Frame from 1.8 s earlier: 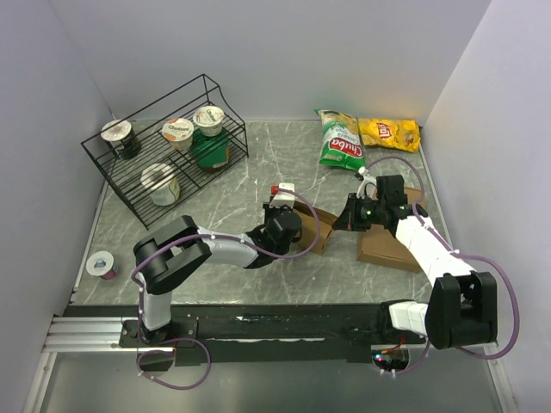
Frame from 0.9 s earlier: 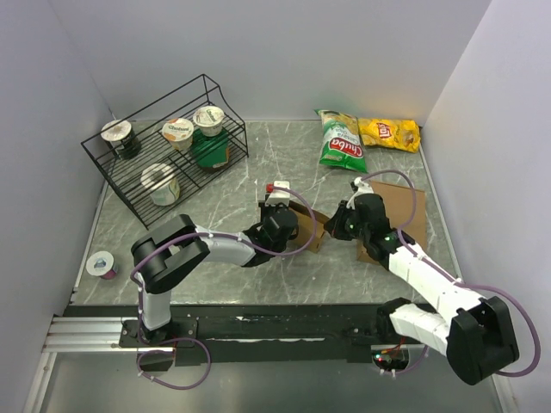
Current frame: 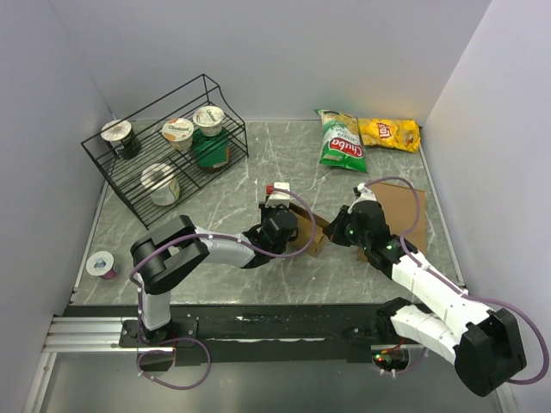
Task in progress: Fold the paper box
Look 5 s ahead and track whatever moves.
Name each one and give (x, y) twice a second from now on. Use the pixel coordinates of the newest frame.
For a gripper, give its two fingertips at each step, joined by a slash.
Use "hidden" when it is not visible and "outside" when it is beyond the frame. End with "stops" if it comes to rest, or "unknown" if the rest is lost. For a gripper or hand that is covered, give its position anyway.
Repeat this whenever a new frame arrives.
robot's right gripper: (325, 229)/(325, 229) (326, 232)/(326, 232) (328, 235)/(328, 235) (329, 237)/(329, 237) (327, 238)/(327, 238) (326, 242)/(326, 242) (325, 245)/(325, 245) (322, 247)/(322, 247) (320, 248)/(320, 248) (324, 262)/(333, 263) (324, 248)/(352, 249)

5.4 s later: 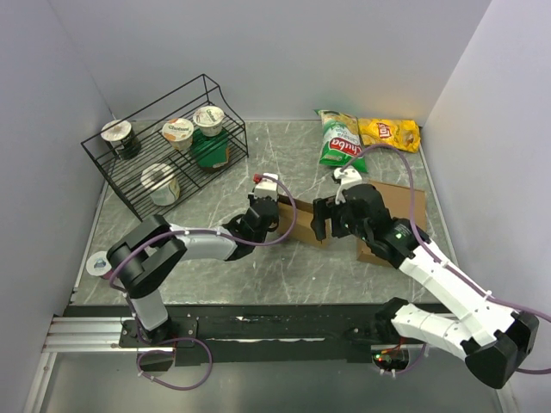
brown paper box: (303, 222) (304, 233) (306, 243) (303, 244) (301, 246) (301, 252) (300, 257) (300, 260) stops
robot's left gripper: (268, 201)/(273, 201) (260, 206)/(278, 211) (260, 216)/(280, 224) (255, 214)/(275, 220) (259, 238)/(273, 239) (273, 242)/(278, 242) (272, 242)/(278, 242) (252, 249)/(265, 247) (265, 246)/(275, 245) (277, 253)/(282, 251) (286, 253)/(290, 252)
robot's right gripper: (313, 223)/(340, 215) (317, 209)/(344, 200) (311, 203)/(335, 195) (307, 218)/(321, 212) (302, 223)/(314, 218) (302, 229)/(308, 226) (300, 239)/(316, 232) (298, 233)/(323, 228) (306, 249)/(329, 248) (309, 254)/(319, 255) (310, 253)/(318, 254)

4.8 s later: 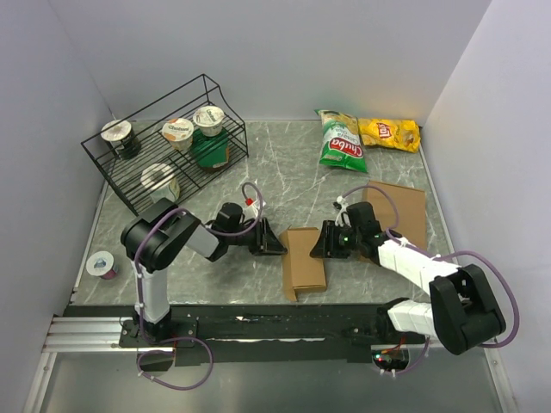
brown paper box: (304, 262) (302, 261) (299, 261) (302, 263) (307, 265) (308, 264) (301, 242) (297, 241) (295, 249) (293, 255) (295, 266)
robot's left gripper: (283, 253)/(287, 251) (288, 252)/(292, 251) (273, 251)/(280, 249) (249, 237)/(263, 236) (275, 251)/(283, 251) (286, 246)/(292, 244) (271, 223)/(275, 221) (248, 187)/(257, 204) (268, 207)/(269, 225) (273, 215)/(273, 223) (282, 228)/(282, 232)
robot's right gripper: (310, 253)/(319, 254) (309, 252)/(318, 254) (302, 242)/(317, 244) (295, 223)/(313, 224) (300, 244)/(319, 245) (292, 256)/(306, 256) (292, 241)/(299, 240) (293, 224)/(293, 224) (287, 240)/(285, 239) (284, 240)/(281, 238) (295, 237)/(289, 231)

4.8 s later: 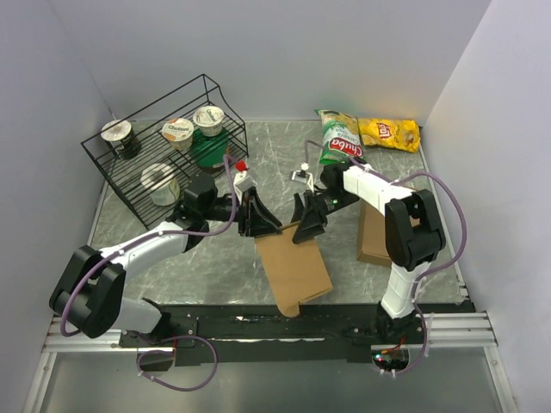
brown paper box: (294, 267) (295, 264) (290, 245) (284, 238) (277, 240) (275, 240) (276, 237) (284, 232) (288, 241) (288, 250) (286, 255)
robot's left gripper: (281, 225)/(281, 230) (281, 230)/(281, 232) (275, 220)/(276, 221) (254, 221)/(256, 220) (249, 229)/(251, 228) (244, 229)/(254, 224) (234, 217)/(249, 209) (223, 199)/(238, 193) (219, 188)/(233, 185) (220, 206)/(233, 201) (232, 216)/(245, 210)
robot's right gripper: (292, 240)/(286, 236) (309, 227)/(304, 218) (313, 213)/(333, 205) (261, 256)/(276, 228) (253, 273)/(263, 243) (265, 279)/(273, 251) (271, 264)/(275, 251) (279, 253)/(281, 247) (290, 243)/(290, 243) (289, 251)/(289, 251) (284, 270)/(284, 269)

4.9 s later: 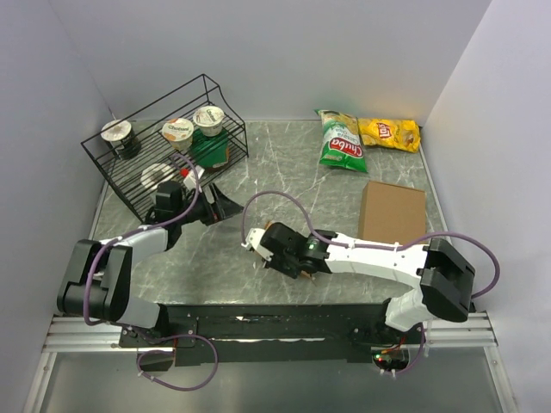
brown paper box: (287, 252) (282, 262) (281, 263) (287, 260) (285, 259) (278, 260) (273, 263) (272, 269) (273, 267) (276, 263) (284, 233)
robot's left gripper: (231, 214)/(244, 209) (240, 240)/(252, 234) (257, 246)/(262, 245) (264, 247)/(264, 247) (262, 247)/(262, 247) (245, 248)/(245, 248) (239, 263)/(240, 263) (242, 270)/(242, 270) (242, 275)/(242, 275) (224, 232)/(240, 225) (223, 179)/(236, 186)
robot's right gripper: (286, 267)/(287, 266) (280, 274)/(281, 274) (281, 278)/(284, 271) (279, 282)/(291, 254) (283, 280)/(290, 247) (290, 296)/(292, 262) (295, 286)/(299, 254) (296, 278)/(300, 248) (292, 286)/(293, 260) (290, 292)/(292, 273) (300, 253)/(310, 238)

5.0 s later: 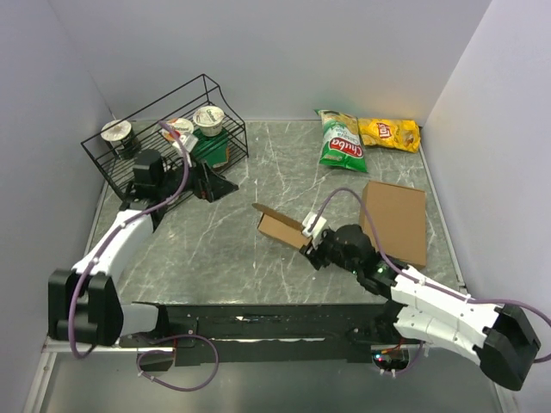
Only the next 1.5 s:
brown paper box: (285, 229) (283, 237) stops
robot's left gripper: (225, 179)/(238, 187) (245, 190)/(253, 202) (245, 196)/(253, 206) (254, 206)/(258, 214)

